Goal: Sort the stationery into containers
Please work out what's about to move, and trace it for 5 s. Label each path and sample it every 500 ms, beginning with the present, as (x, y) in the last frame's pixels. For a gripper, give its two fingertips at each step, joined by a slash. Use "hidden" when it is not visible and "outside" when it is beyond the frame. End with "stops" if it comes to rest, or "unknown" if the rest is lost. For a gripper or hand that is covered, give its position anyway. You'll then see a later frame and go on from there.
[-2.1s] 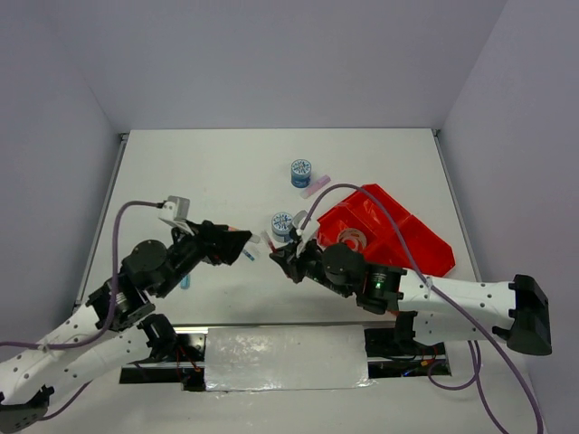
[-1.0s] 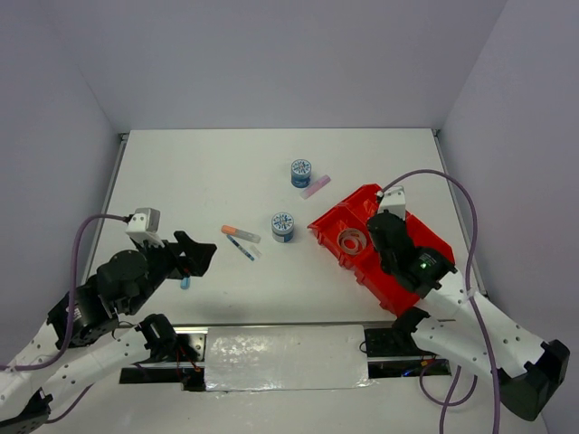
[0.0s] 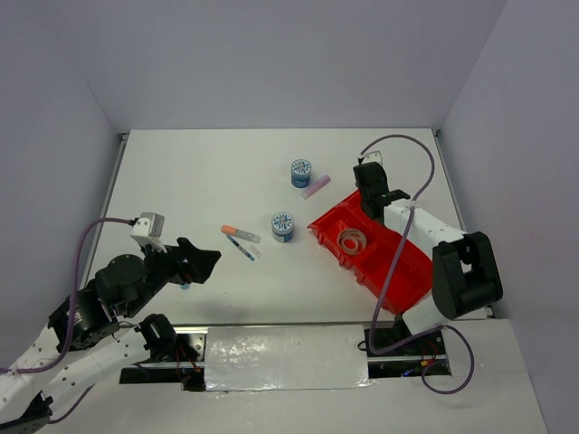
blue pen: (241, 248) (241, 248) (241, 248) (241, 248) (241, 248) (241, 248) (239, 250) (234, 257) (229, 263) (219, 253) (210, 247)
robot's left gripper: (191, 248)/(219, 252) (194, 249)/(220, 253) (194, 248)/(223, 251) (190, 255)/(221, 245) (217, 253)/(241, 241) (224, 253)/(241, 242) (230, 257)/(242, 249) (230, 265)/(232, 263) (228, 281)/(231, 280) (219, 250)/(222, 250) (206, 254)/(209, 255)
robot's right gripper: (380, 203)/(382, 202) (377, 207)/(382, 206) (361, 178)/(387, 176) (293, 231)/(320, 222) (300, 252)/(327, 245) (300, 258)/(327, 249) (298, 258)/(324, 248) (293, 260)/(318, 249) (280, 263)/(305, 251) (253, 250)/(270, 241) (252, 253)/(262, 245)

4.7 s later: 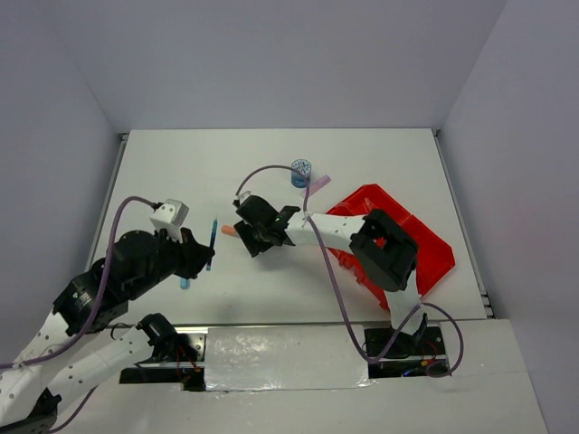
blue pen: (212, 244) (209, 250) (210, 252) (213, 254) (241, 262) (254, 262) stops
clear pen cap: hidden hidden hidden hidden (269, 223) (264, 221) (259, 223) (257, 223) (257, 224) (256, 227) (255, 231)
robot's left gripper: (210, 249)/(213, 250) (208, 256)/(210, 257) (208, 257)/(211, 259) (208, 257)/(210, 259) (237, 265)/(239, 266) (253, 265)/(254, 267) stops
robot's right gripper: (251, 251)/(264, 242) (252, 253)/(262, 245) (254, 249)/(257, 247) (260, 262)/(262, 260) (269, 222)/(270, 221) (267, 216)/(268, 216) (260, 219)/(261, 218) (259, 218)/(260, 218) (258, 220)/(260, 220) (256, 223)/(258, 223) (256, 227)/(257, 226)

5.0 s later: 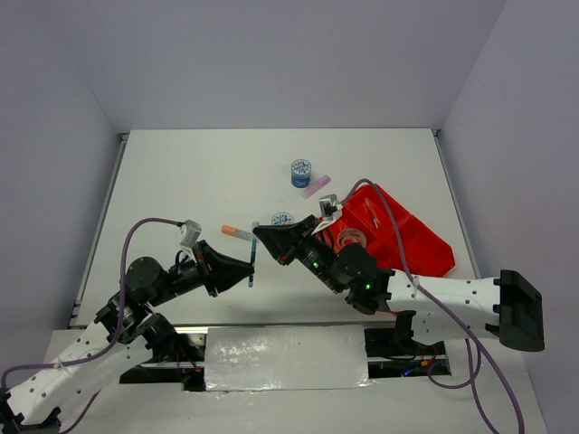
robot's left gripper: (252, 266)/(253, 268) (251, 267)/(252, 269) (250, 268)/(251, 270) (252, 259)/(253, 262) (255, 260)/(259, 271) (258, 264)/(259, 267) (259, 270)/(259, 273) (260, 273)/(261, 276) (260, 272)/(261, 275) (258, 275)/(259, 278) (256, 275)/(257, 278)
robot's right gripper: (256, 227)/(257, 226) (254, 232)/(255, 231) (255, 236)/(257, 235) (249, 249)/(251, 248) (248, 253)/(249, 252) (246, 256)/(248, 254) (250, 262)/(260, 241) (238, 236)/(251, 219) (242, 237)/(243, 236) (245, 244)/(246, 242) (239, 243)/(241, 242)

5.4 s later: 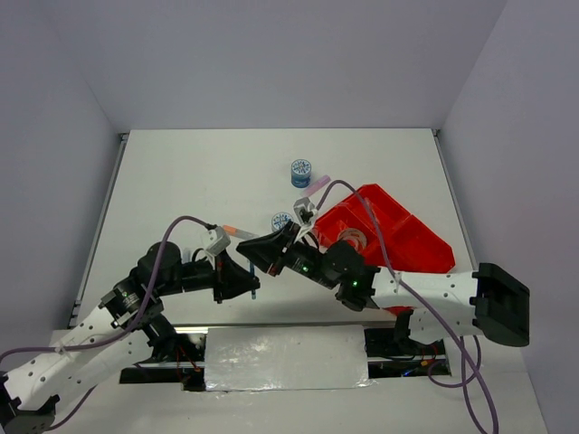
blue pen: (252, 272) (257, 265) (315, 222) (358, 205) (386, 198) (392, 201) (390, 205) (388, 202) (383, 202) (378, 202) (378, 196)
clear pen cap: hidden (257, 243) (318, 199) hidden (400, 176) hidden hidden hidden hidden hidden (382, 174)
robot's left gripper: (258, 279)/(259, 282) (261, 271)/(262, 274) (244, 242)/(259, 262) (206, 250)/(230, 260) (209, 254)/(233, 266) (177, 240)/(208, 243) (169, 241)/(199, 243) (172, 242)/(203, 244) stops
robot's right gripper: (237, 248)/(239, 246) (248, 259)/(249, 258) (286, 226)/(288, 225) (373, 189)/(375, 189) (390, 188)/(392, 188) (394, 197)/(395, 198) (393, 201)/(395, 202) (388, 196)/(389, 196) (385, 196)/(387, 197) (373, 195)/(374, 195) (372, 193)/(373, 193)

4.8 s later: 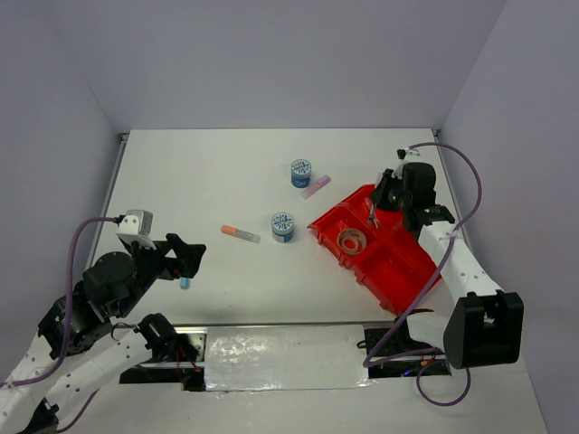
blue pen: (375, 203) (380, 188) (383, 200) (379, 211) (374, 215) stops
clear pen cap: (380, 180) (385, 167) hidden hidden (367, 203) stops
blue jar with patterned lid: (282, 227) (282, 227) (282, 227) (282, 227) (282, 227) (282, 227) (282, 227) (282, 227) (310, 226) (361, 232) (383, 254)
robot's left gripper: (173, 242)/(203, 245) (175, 243)/(205, 246) (176, 242)/(204, 248) (172, 242)/(200, 248) (171, 242)/(200, 248) (164, 243)/(193, 246) (170, 244)/(199, 248) (171, 244)/(199, 249) (172, 245)/(200, 250) (169, 246)/(197, 251) (167, 248)/(193, 255)
robot's right gripper: (372, 195)/(373, 195) (378, 181)/(380, 181) (383, 192)/(384, 192) (376, 201)/(390, 203) (343, 190)/(372, 190) (284, 232)/(312, 223) (269, 221)/(297, 213) (272, 225)/(292, 219) (288, 229)/(309, 224) (372, 230)/(395, 239) (383, 246)/(405, 257)

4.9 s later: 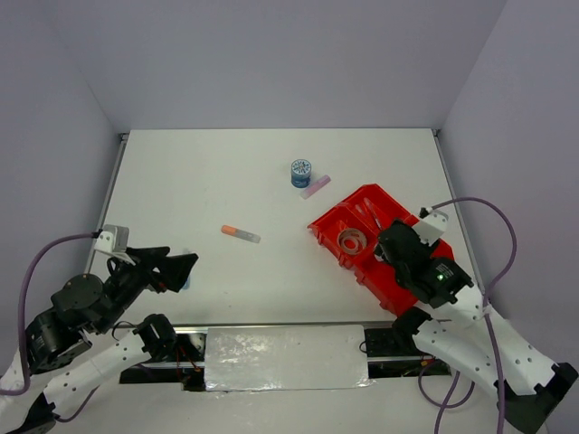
blue jar with patterned lid: (385, 252) (379, 260) (377, 261) (382, 269) stops
blue jar with patterned lid: (300, 174) (300, 174) (300, 174) (300, 174) (300, 174) (300, 174) (300, 174) (310, 174) (356, 197) (395, 257) (401, 276)
robot's right gripper: (384, 240)/(406, 252) (378, 250)/(400, 260) (375, 251)/(398, 261) (365, 244)/(395, 256) (301, 191)/(332, 189) (291, 171)/(317, 166) (286, 172)/(310, 166) (292, 177)/(311, 173) (358, 185)/(381, 193) (402, 253)/(419, 271) (409, 262)/(424, 283)

